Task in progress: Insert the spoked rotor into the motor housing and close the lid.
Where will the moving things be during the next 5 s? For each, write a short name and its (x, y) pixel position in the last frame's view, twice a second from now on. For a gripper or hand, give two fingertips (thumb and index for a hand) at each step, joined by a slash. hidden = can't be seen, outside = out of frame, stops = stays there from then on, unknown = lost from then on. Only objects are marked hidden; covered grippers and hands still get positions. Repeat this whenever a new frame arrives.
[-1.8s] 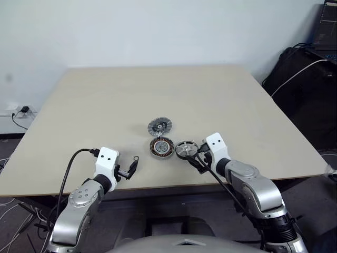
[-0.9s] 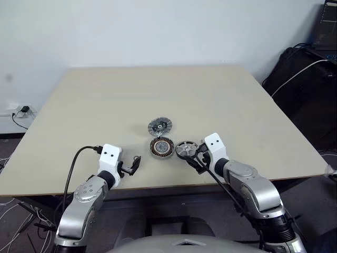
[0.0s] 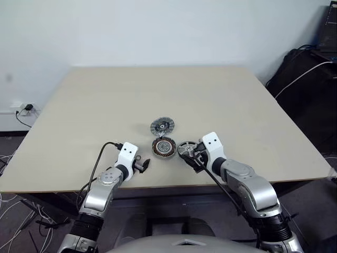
left gripper: (150, 159)/(132, 154) (149, 158)/(137, 155) (139, 146)/(132, 144) (130, 138)/(124, 138) (130, 132)/(125, 132) (160, 138)/(155, 136) (168, 143)/(164, 141) (170, 145)/(166, 142) (165, 141)/(161, 139) (149, 146)/(145, 146) (141, 152)/(138, 152)
right gripper: (181, 155)/(194, 149) (181, 155)/(194, 149) (181, 155)/(193, 149) (181, 154)/(193, 149) (181, 154)/(193, 149) (180, 154)/(192, 149) (180, 154)/(191, 149) (180, 153)/(191, 149) (177, 153)/(189, 148) (164, 146)/(172, 141) (154, 140)/(159, 137)

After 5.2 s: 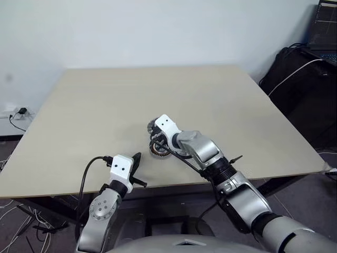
spoked rotor: (185, 150) (185, 150) (185, 150) (185, 150) (185, 150) (185, 150) (185, 149) (185, 149) (185, 148) (183, 144) (177, 133)
left gripper: (141, 153)/(137, 153) (141, 153)/(137, 153) (141, 153)/(138, 153) (143, 153)/(140, 153) (143, 155)/(140, 155) (144, 157)/(140, 157) (145, 158)/(142, 158) (145, 159)/(142, 159) stops
right gripper: (152, 140)/(157, 137) (151, 141)/(157, 139) (152, 149)/(157, 145) (155, 148)/(160, 145) (162, 144)/(166, 140) (178, 140)/(182, 138) (191, 145)/(194, 145) (190, 147)/(192, 148) (188, 149)/(191, 152) (185, 145)/(188, 150) (180, 135)/(183, 140)

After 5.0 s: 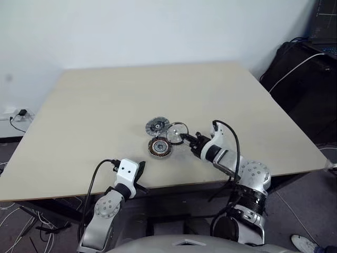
spoked rotor: (177, 133) (164, 136) (160, 141) (160, 144) (161, 146) (161, 146) (161, 146) (161, 146) (161, 146) (161, 146) (163, 148)
left gripper: (145, 161)/(142, 161) (144, 163)/(141, 163) (144, 163)/(141, 164) (144, 165)/(141, 165) (145, 165)/(142, 166) (142, 160)/(139, 160) (144, 153)/(141, 153) (149, 150)/(146, 150) (147, 155)/(144, 155) (146, 159)/(143, 159) (146, 160)/(143, 161)
right gripper: (180, 135)/(183, 140) (167, 138)/(171, 143) (163, 143)/(167, 148) (166, 144)/(171, 148) (177, 144)/(180, 143) (157, 143)/(161, 140) (155, 145)/(158, 143) (162, 148)/(165, 144) (161, 152)/(163, 144) (161, 154)/(163, 143) (164, 155)/(168, 144)

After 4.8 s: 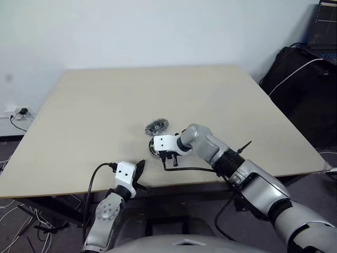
spoked rotor: (160, 147) (168, 150) (173, 150) (171, 148) (167, 148) (167, 148) (168, 148) (168, 149) (166, 151) (165, 151) hidden
motor housing with copper coils: (160, 148) (168, 151) (173, 152) (171, 149) (167, 150) (167, 149) (168, 149) (168, 151) (166, 152) (165, 152) hidden
round gray motor lid: (157, 127) (175, 132) (188, 134) (187, 132) (180, 131) (180, 131) (180, 131) (184, 136) (185, 141) (182, 143) (182, 143)
right gripper: (163, 154)/(165, 143) (166, 156)/(172, 146) (164, 154)/(178, 145) (158, 150)/(177, 142) (158, 153)/(170, 141) (166, 156)/(169, 140) (167, 157)/(170, 140) (162, 156)/(171, 143) (156, 155)/(170, 144) (147, 153)/(162, 139) (155, 142)/(175, 125)

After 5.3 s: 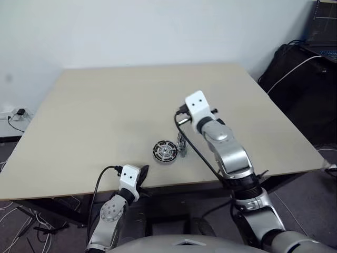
round gray motor lid: (182, 143) (179, 142) (173, 142) (162, 148) stops
right gripper: (179, 125)/(209, 112) (185, 139)/(201, 130) (174, 148)/(179, 145) (160, 152)/(165, 147) (159, 152)/(166, 144) (156, 154)/(167, 138) (155, 153)/(166, 139) (156, 153)/(166, 141) (156, 154)/(166, 141) stops

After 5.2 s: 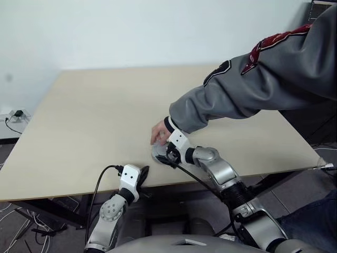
spoked rotor: hidden (163, 149) (164, 147) (161, 145) (154, 145) (151, 146) (152, 148) (153, 148) (153, 148) hidden hidden
motor housing with copper coils: (163, 153) (163, 151) (164, 149) (161, 147) (155, 146) (152, 148) stops
round gray motor lid: (163, 150) (165, 143) (175, 141) (175, 140) (164, 138) (161, 139) (162, 140) (160, 141) (156, 143) (154, 145) (153, 147)
left gripper: (149, 166)/(146, 166) (150, 162)/(147, 162) (149, 161)/(146, 161) (146, 162)/(143, 163) (141, 164)/(137, 165) (144, 166)/(141, 166) (149, 167)/(145, 168) stops
right gripper: (156, 157)/(168, 142) (165, 159)/(178, 144) (168, 162)/(182, 148) (168, 163)/(181, 149) (168, 161)/(182, 148) (179, 150)/(188, 142) (179, 141)/(183, 138) (165, 140)/(169, 138) (154, 143)/(159, 139) (152, 147)/(160, 138) (150, 151)/(161, 138)
human hand: (161, 144)/(152, 144) (168, 141)/(158, 140) (177, 141)/(162, 139) (185, 135)/(163, 132) outside outside outside outside outside outside outside

